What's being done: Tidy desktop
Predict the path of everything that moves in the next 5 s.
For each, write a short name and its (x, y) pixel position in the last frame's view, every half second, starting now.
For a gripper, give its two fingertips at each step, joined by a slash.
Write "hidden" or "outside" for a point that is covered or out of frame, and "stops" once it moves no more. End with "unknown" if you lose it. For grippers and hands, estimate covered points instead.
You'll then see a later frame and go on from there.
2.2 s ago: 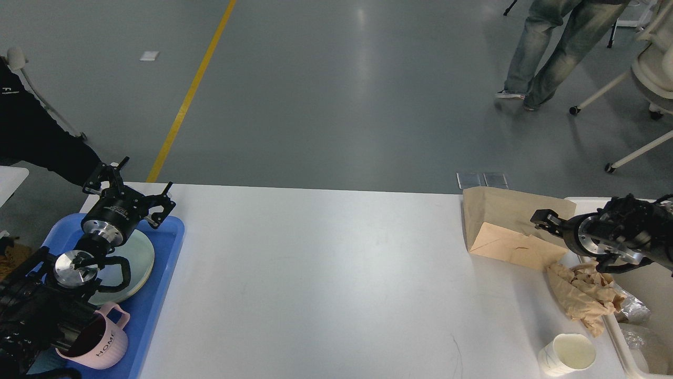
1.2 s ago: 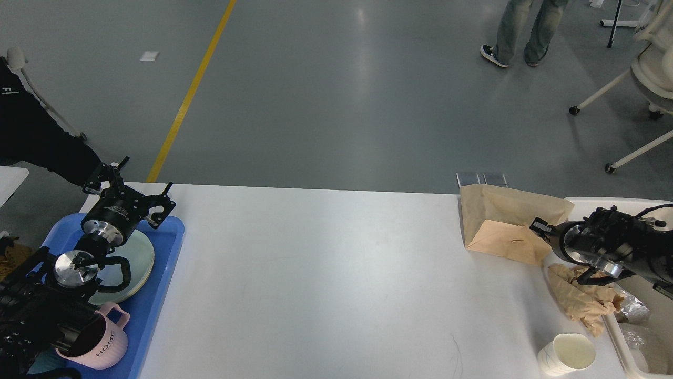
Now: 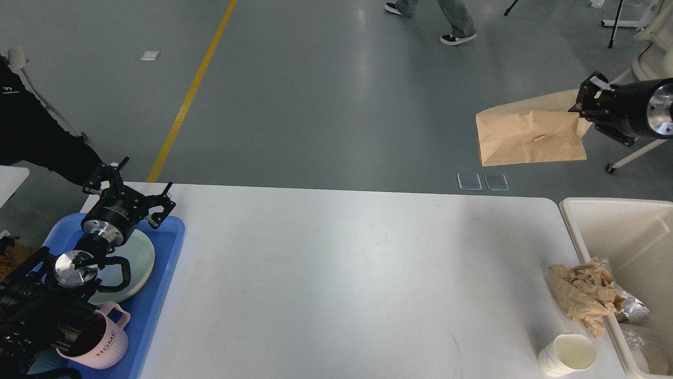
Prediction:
brown paper bag: (532, 131) (593, 134) (646, 234) (631, 313) stops
robot's right gripper: (569, 108)/(569, 108) (649, 114)/(649, 114) outside (658, 205)/outside (539, 153)/(579, 177) (459, 150)/(508, 158) (419, 125)/(472, 130) (506, 207)/(555, 221) (539, 250)/(586, 267) (577, 279)/(627, 297) (578, 289)/(624, 308)

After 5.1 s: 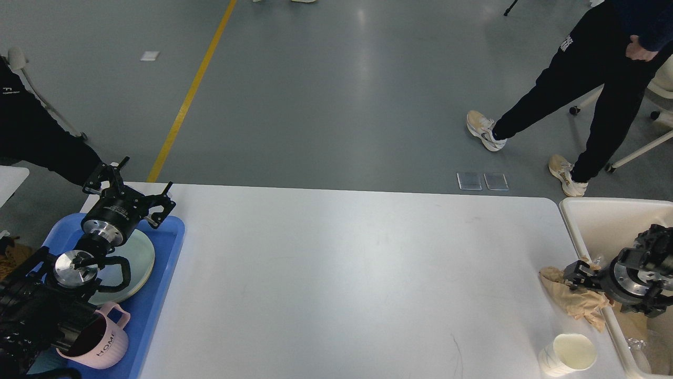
crumpled brown paper: (578, 295) (583, 275) (573, 198) (586, 135) (638, 225) (637, 301) (631, 314) (631, 314) (631, 314) hidden (631, 314)
robot's right gripper: (577, 290)/(615, 306) (590, 308)/(590, 308) (579, 193)/(579, 193) (573, 110)/(573, 110) (668, 223)/outside (620, 207)/(657, 239) (457, 149)/(503, 165) (428, 202)/(478, 208) (524, 279)/(574, 300) (537, 314)/(588, 337) (536, 329)/(587, 352)

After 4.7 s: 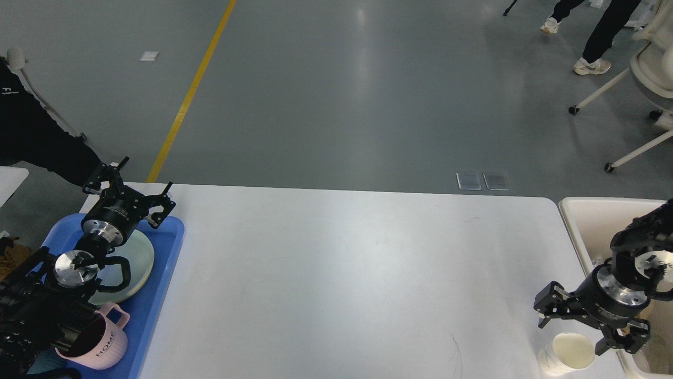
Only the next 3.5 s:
white paper cup: (568, 355) (568, 355) (568, 355) (571, 286) (575, 216) (589, 135) (650, 157) (643, 247)
robot's right gripper: (539, 327)/(591, 350) (532, 326)/(583, 349) (539, 341)/(568, 354) (548, 350)/(548, 350) (562, 304)/(562, 304) (575, 115)/(575, 115) (668, 126)/outside outside

